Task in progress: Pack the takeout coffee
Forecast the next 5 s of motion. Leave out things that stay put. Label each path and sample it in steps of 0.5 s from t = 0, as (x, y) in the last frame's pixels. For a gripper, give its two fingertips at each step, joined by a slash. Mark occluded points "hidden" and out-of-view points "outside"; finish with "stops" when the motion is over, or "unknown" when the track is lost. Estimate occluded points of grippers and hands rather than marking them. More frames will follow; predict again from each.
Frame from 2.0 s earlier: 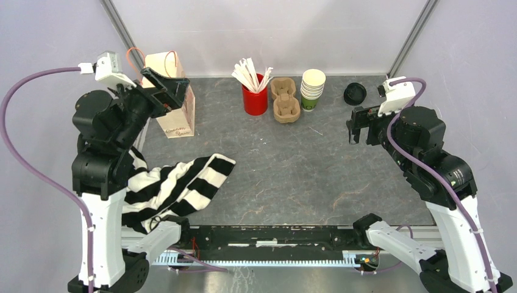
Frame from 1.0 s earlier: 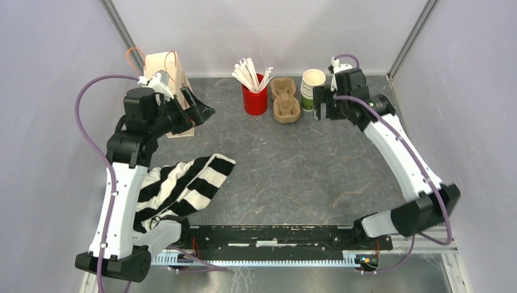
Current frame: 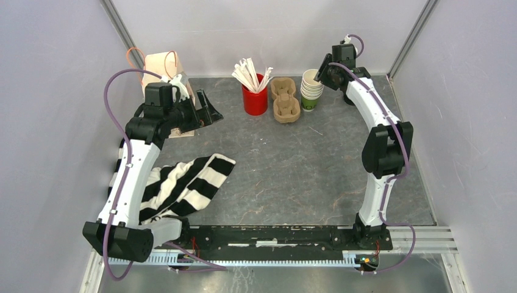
green paper cup: (313, 84) (311, 83) (311, 83) (311, 80) (314, 69) (316, 76) (301, 131) (290, 178) stops
robot's left gripper: (202, 123)/(222, 117) (202, 123)/(223, 119) (202, 123)/(222, 119) (201, 122)/(222, 118) (203, 121)/(224, 118) (213, 118)/(235, 117) (224, 135)/(242, 129) (223, 144)/(239, 136) (221, 147)/(238, 138) (224, 150)/(242, 142) (226, 140)/(245, 136)
robot's right gripper: (317, 78)/(326, 82) (320, 76)/(324, 78) (324, 77)/(324, 77) (324, 75)/(324, 75) (328, 69)/(328, 69) (336, 56)/(336, 56) (299, 146)/(299, 146) (299, 166)/(299, 166) (300, 169)/(306, 167) (306, 140)/(319, 135) (319, 107)/(334, 106)

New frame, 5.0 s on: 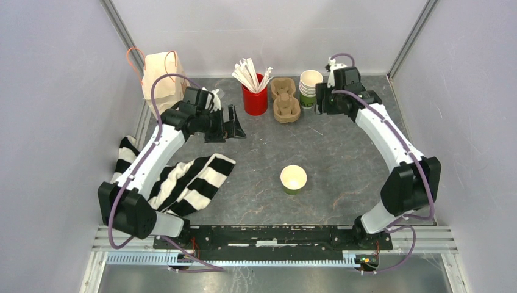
black plastic lid: hidden (355, 93) (355, 93) (355, 93) (355, 93) (355, 93) (355, 92) (355, 92) (354, 92) (350, 90) (308, 117)
robot's left gripper: (226, 140)/(245, 137) (225, 135)/(244, 134) (224, 129)/(244, 128) (223, 127)/(243, 126) (223, 129)/(244, 128) (224, 128)/(245, 127) (225, 129)/(246, 129) (225, 129)/(246, 129) (226, 128)/(247, 128) (226, 124)/(247, 126) (245, 120)/(262, 117)
robot's right gripper: (316, 110)/(331, 109) (345, 83)/(360, 88) (339, 84)/(351, 89) (341, 81)/(350, 86) (344, 82)/(351, 86) (347, 82)/(352, 84) (347, 83)/(351, 85) (348, 85)/(349, 86) (351, 84)/(352, 84) (343, 82)/(343, 82) (304, 113)/(304, 113)

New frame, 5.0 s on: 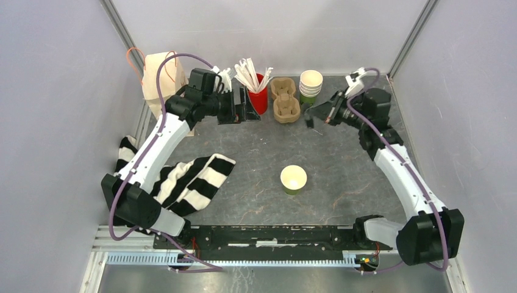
black plastic lid: (309, 117) (300, 118) (297, 118) (298, 118) (299, 118) (299, 118) (300, 117) (294, 119) (284, 123) (261, 138) (263, 150)
robot's left gripper: (242, 121)/(260, 119) (268, 119)/(278, 116) (284, 117)/(297, 115) (281, 116)/(296, 112) (284, 117)/(299, 114) (291, 122)/(306, 120) (292, 121)/(307, 119) (290, 121)/(305, 119) (278, 126)/(295, 122) (250, 142)/(267, 138) (252, 153)/(269, 150)
robot's right gripper: (308, 110)/(308, 110) (301, 113)/(301, 113) (304, 112)/(304, 112) (304, 111)/(304, 111) (305, 111)/(305, 111) (305, 111)/(305, 111) (305, 111)/(305, 111) (305, 111)/(305, 111) (311, 115)/(313, 119) (307, 170)/(319, 173) (300, 177)/(309, 178)

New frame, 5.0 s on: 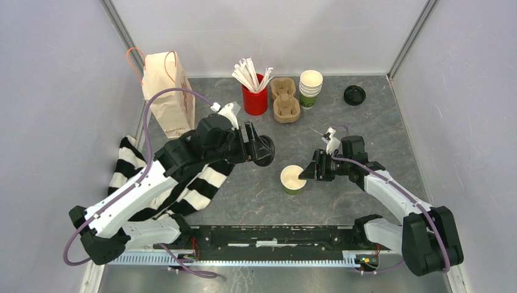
black plastic lid: (263, 151) (273, 167) (280, 173) (281, 176) (282, 177) stops
robot's left gripper: (252, 154)/(270, 151) (261, 170)/(280, 170) (270, 169)/(290, 172) (268, 172)/(287, 179) (271, 172)/(290, 180) (272, 175)/(292, 183) (272, 174)/(293, 183) (268, 173)/(290, 181) (262, 175)/(280, 172) (268, 175)/(280, 172) (271, 178)/(279, 176)
robot's right gripper: (299, 177)/(307, 178) (288, 179)/(294, 179) (312, 150)/(334, 147) (334, 147)/(360, 144) (334, 147)/(360, 144) (334, 147)/(359, 145) (333, 149)/(358, 146) (314, 158)/(334, 155) (304, 178)/(312, 179) (300, 175)/(305, 176) (296, 177)/(299, 178)

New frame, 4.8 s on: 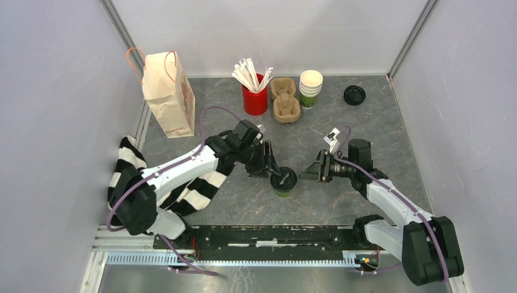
robot's left gripper: (269, 176)/(280, 173) (272, 179)/(279, 178) (273, 179)/(280, 178) (270, 180)/(280, 178) (262, 178)/(273, 174) (264, 183)/(271, 180) (264, 185)/(272, 182) (263, 187)/(269, 184) (253, 188)/(263, 184) (267, 172)/(283, 168) (268, 178)/(277, 177)
robot's right gripper: (298, 177)/(301, 178) (296, 177)/(299, 178) (297, 178)/(299, 178) (297, 178)/(300, 177) (298, 179)/(302, 179) (297, 180)/(301, 180) (297, 180)/(301, 180) (295, 180)/(298, 180) (295, 168)/(301, 167) (292, 188)/(299, 187) (289, 184)/(294, 184)

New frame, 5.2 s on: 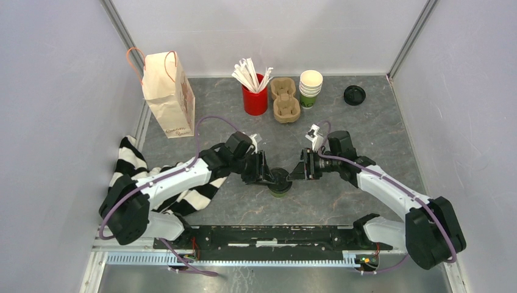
robot's left gripper: (267, 183)/(275, 182) (261, 178)/(272, 174) (264, 179)/(272, 176) (266, 179)/(272, 177) (266, 179)/(271, 177) (265, 176)/(276, 171) (258, 170)/(271, 166) (261, 175)/(268, 172) (253, 168)/(262, 163) (254, 175)/(263, 170) (256, 175)/(265, 170)
robot's right gripper: (287, 179)/(292, 178) (295, 178)/(302, 178) (291, 185)/(295, 186) (290, 184)/(293, 185) (289, 185)/(291, 185) (291, 181)/(300, 179) (287, 169)/(300, 163) (283, 174)/(292, 173) stops

